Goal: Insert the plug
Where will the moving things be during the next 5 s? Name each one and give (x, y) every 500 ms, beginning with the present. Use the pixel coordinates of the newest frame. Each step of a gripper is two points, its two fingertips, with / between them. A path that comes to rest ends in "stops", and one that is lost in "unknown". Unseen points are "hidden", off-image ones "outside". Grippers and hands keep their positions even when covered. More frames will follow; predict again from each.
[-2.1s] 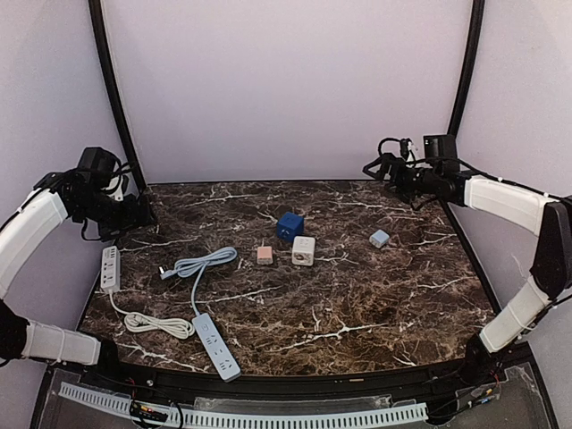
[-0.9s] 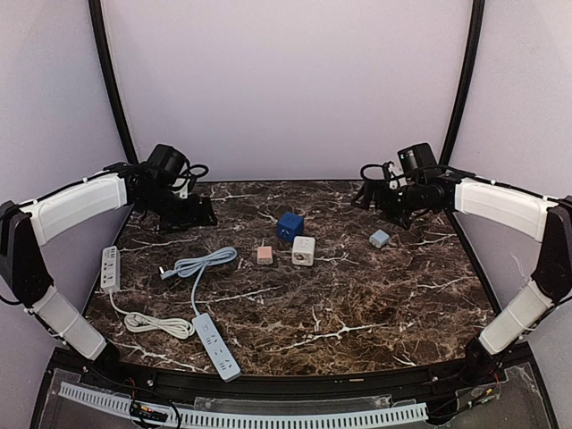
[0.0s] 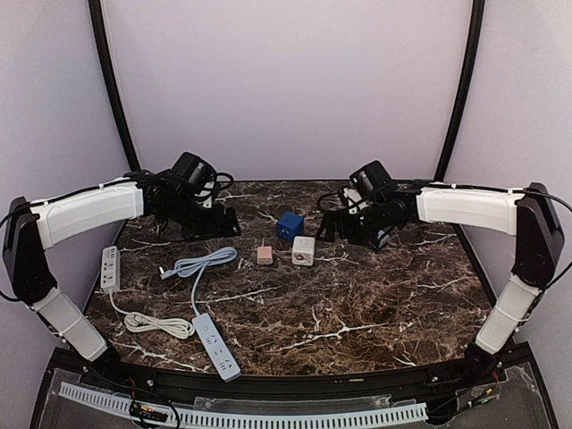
white cube plug adapter: (304, 251) (304, 251) (304, 251) (304, 251) (304, 251) (303, 243) (302, 229) (307, 210) (316, 186) (331, 174) (338, 173)
robot's left gripper: (211, 236)/(240, 233) (206, 232)/(234, 231) (199, 236)/(228, 237) (199, 239)/(227, 240) (196, 240)/(224, 241) (195, 240)/(224, 240) (195, 237)/(224, 236) (213, 223)/(240, 221) (238, 211)/(264, 215) (243, 185)/(275, 195) (258, 171)/(289, 179)
robot's right gripper: (317, 238)/(348, 242) (293, 238)/(326, 242) (286, 245)/(319, 248) (288, 246)/(319, 250) (291, 250)/(317, 252) (294, 249)/(314, 250) (299, 233)/(318, 235) (309, 220)/(322, 217) (314, 191)/(327, 191) (333, 161)/(343, 178) (342, 159)/(344, 183)

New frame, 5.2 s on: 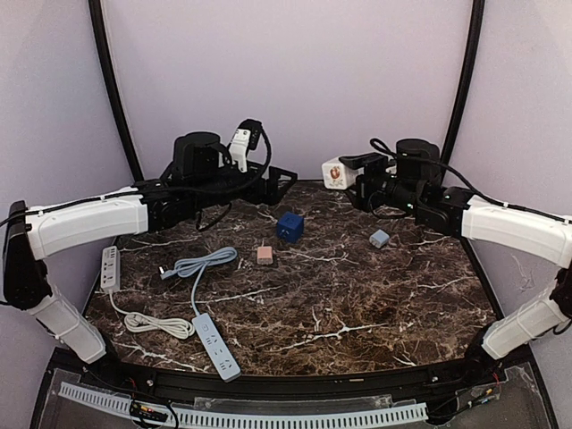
white cube plug adapter: (339, 173) (338, 172) (336, 171) (334, 171) (334, 169) (334, 168) (328, 171) (303, 173) (230, 178) (178, 196) (150, 210)
robot's left gripper: (265, 169)/(296, 177) (292, 167)/(320, 172) (309, 167)/(337, 170) (314, 172)/(345, 176) (313, 169)/(344, 175) (324, 171)/(339, 174) (319, 175)/(336, 180) (292, 174)/(312, 179) (215, 182)/(236, 181) (167, 208)/(188, 206) (129, 217)/(150, 214)
robot's right gripper: (342, 160)/(343, 184) (341, 159)/(339, 185) (339, 156)/(336, 181) (336, 157)/(333, 182) (336, 154)/(333, 180) (335, 154)/(333, 180) (336, 150)/(334, 188) (344, 147)/(348, 188) (316, 176)/(343, 198) (259, 261)/(295, 250) (192, 301)/(226, 280)

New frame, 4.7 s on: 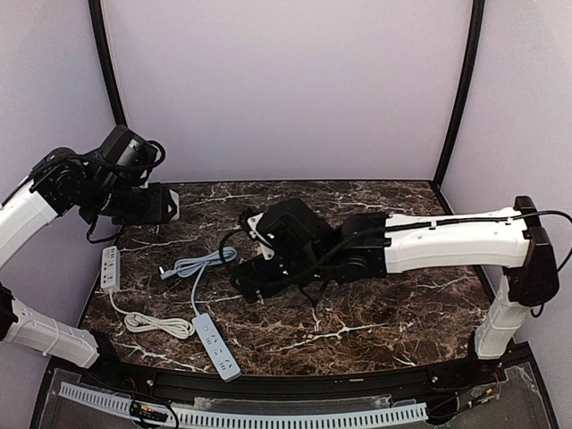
white cube plug adapter: (165, 205) (141, 214) (132, 222) (131, 227) (130, 229) (146, 230) (160, 230) (161, 231) (169, 228) (197, 221) (242, 217)
light blue power strip: (216, 347) (216, 347) (216, 347) (219, 344) (227, 330) (267, 299) (307, 276) (291, 278) (271, 281) stops
dark blue cube adapter: hidden (290, 227) (290, 227) (290, 227) (290, 227) (295, 222) (312, 217) (324, 215) stops
robot's left gripper: (151, 211)/(172, 209) (125, 221)/(146, 219) (119, 230)/(140, 227) (118, 234)/(138, 231) (116, 237)/(136, 233) (131, 240)/(151, 236) (148, 238)/(169, 235) (150, 237)/(170, 233) (148, 238)/(169, 236) (182, 227)/(202, 228) (230, 225)/(248, 223)
robot's right gripper: (233, 281)/(268, 263) (188, 324)/(218, 301) (194, 346)/(221, 323) (204, 347)/(223, 331) (217, 327)/(231, 319) (261, 285)/(277, 284) (306, 266)/(320, 269) (279, 272)/(293, 275) (251, 279)/(282, 286) (259, 266)/(297, 271) (318, 240)/(355, 245)

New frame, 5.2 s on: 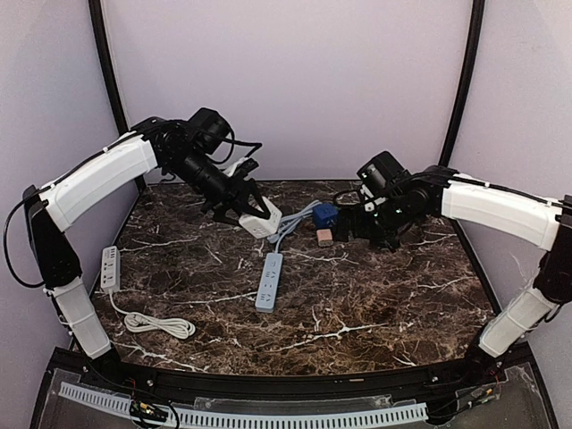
white cube plug adapter: (260, 218) (274, 226) (258, 241) (257, 252) (260, 256) (261, 260) (261, 261) (261, 259) stops
robot's left gripper: (251, 224)/(266, 217) (268, 233)/(281, 223) (250, 244)/(268, 238) (249, 255)/(267, 251) (252, 259)/(270, 256) (253, 262)/(270, 260) (254, 265)/(272, 263) (255, 260)/(273, 258) (253, 260)/(271, 259) (254, 261)/(272, 260) (255, 254)/(272, 254)
robot's right gripper: (334, 237)/(370, 243) (347, 240)/(382, 247) (351, 245)/(386, 250) (355, 248)/(390, 253) (356, 254)/(391, 260) stops

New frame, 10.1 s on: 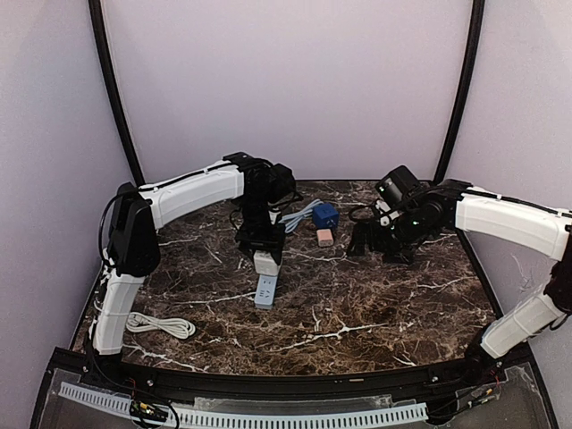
robot's left gripper: (258, 261)/(277, 264) (257, 261)/(276, 263) (257, 262)/(276, 264) (258, 264)/(276, 267) (258, 267)/(276, 269) (256, 268)/(275, 271) (256, 268)/(275, 272) (256, 267)/(275, 270) (246, 269)/(277, 275) (238, 241)/(275, 246) (219, 231)/(257, 237)
robot's right gripper: (348, 252)/(383, 259) (348, 253)/(383, 259) (349, 253)/(383, 259) (350, 253)/(384, 259) (351, 254)/(385, 260) (348, 257)/(382, 261) (344, 254)/(379, 258) (345, 253)/(380, 257) (349, 248)/(384, 254) (354, 245)/(390, 250) (351, 237)/(387, 238)

